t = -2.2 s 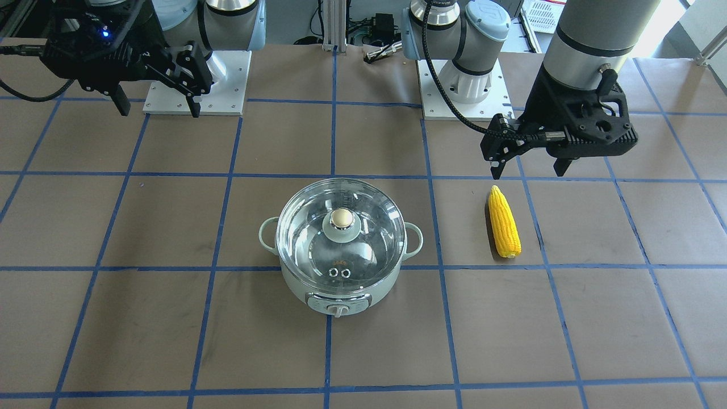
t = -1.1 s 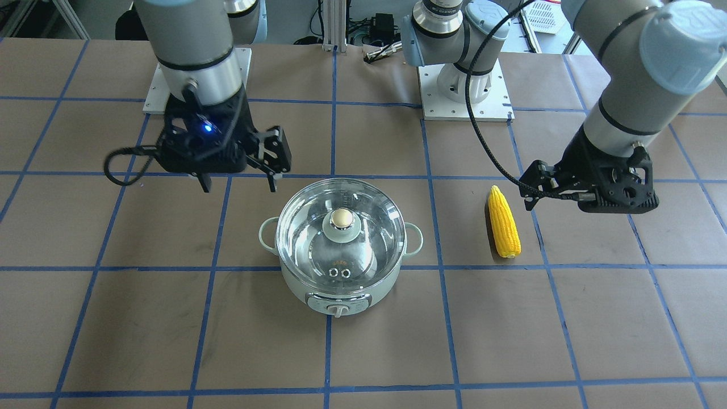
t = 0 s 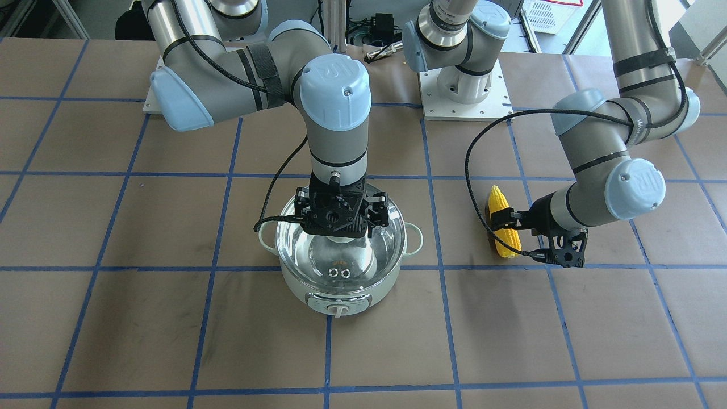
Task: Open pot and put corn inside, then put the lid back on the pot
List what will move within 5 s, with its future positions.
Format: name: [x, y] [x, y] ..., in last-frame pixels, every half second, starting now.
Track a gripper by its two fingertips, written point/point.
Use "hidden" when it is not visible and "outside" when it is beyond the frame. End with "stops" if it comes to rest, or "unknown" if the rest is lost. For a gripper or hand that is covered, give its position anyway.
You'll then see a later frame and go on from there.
glass pot lid: [341, 232] [341, 232] [326, 227] [270, 211] [178, 189] [71, 164] [39, 156] [35, 156] [33, 157] [35, 155] [63, 157]
yellow corn cob: [503, 222] [503, 222] [504, 218] [511, 207] [488, 205] [440, 211] [368, 222] [356, 229] [351, 236] [351, 242] [352, 246]
robot's left gripper: [531, 231]/[494, 227] [522, 233]/[487, 229] [515, 236]/[486, 234] [513, 227]/[496, 226] [522, 219]/[505, 223] [449, 223]/[432, 226] [375, 236]/[358, 237] [361, 247]/[344, 248] [359, 250]/[344, 252] [367, 248]/[337, 253] [379, 245]/[336, 255]
robot's right gripper: [367, 238]/[317, 234] [360, 233]/[329, 230] [356, 230]/[330, 227] [318, 211]/[289, 209] [175, 169]/[141, 169] [66, 146]/[27, 147] [33, 139]/outside [30, 139]/outside [30, 140]/outside [31, 139]/outside [36, 138]/outside

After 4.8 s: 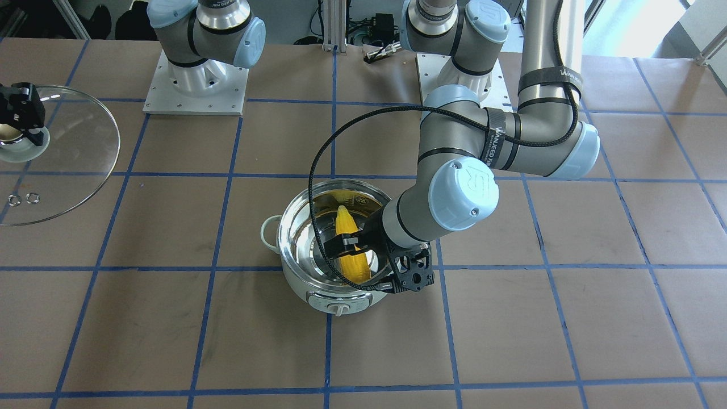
glass pot lid: [35, 155] [93, 159] [158, 170] [241, 194] [324, 219] [339, 226] [342, 229] stops
robot's left gripper: [373, 247]/[331, 255] [404, 246]/[360, 256] [480, 238]/[427, 242] [540, 200]/[483, 206] [552, 171]/[491, 176] [549, 164]/[488, 169] [538, 168]/[480, 173] [539, 159]/[481, 164] [533, 156]/[476, 159] [521, 157]/[465, 159] [518, 151]/[462, 151]
robot's right gripper: [32, 138]/outside [59, 142]/[21, 143] [181, 156]/[147, 153] [308, 187]/[278, 186] [349, 207]/[321, 208] [354, 215]/[328, 217] [356, 220]/[330, 222] [357, 224]/[331, 226] [356, 226]/[329, 228] [355, 228]/[329, 230] [357, 232]/[329, 234]

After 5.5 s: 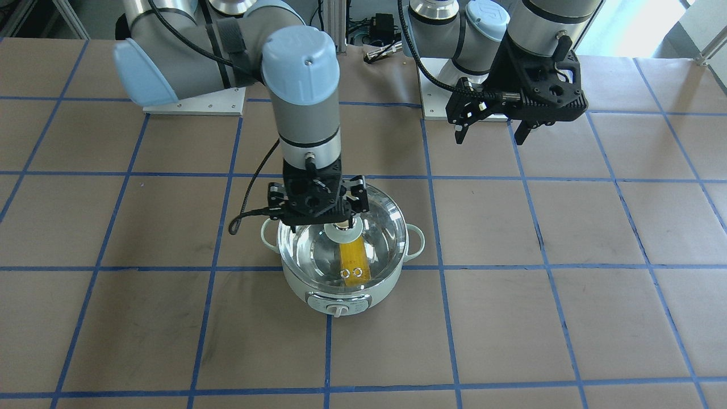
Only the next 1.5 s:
robot's right gripper: [349, 230]/[299, 233] [234, 168]/[171, 171] [203, 111]/[137, 111] [202, 111]/[137, 111]

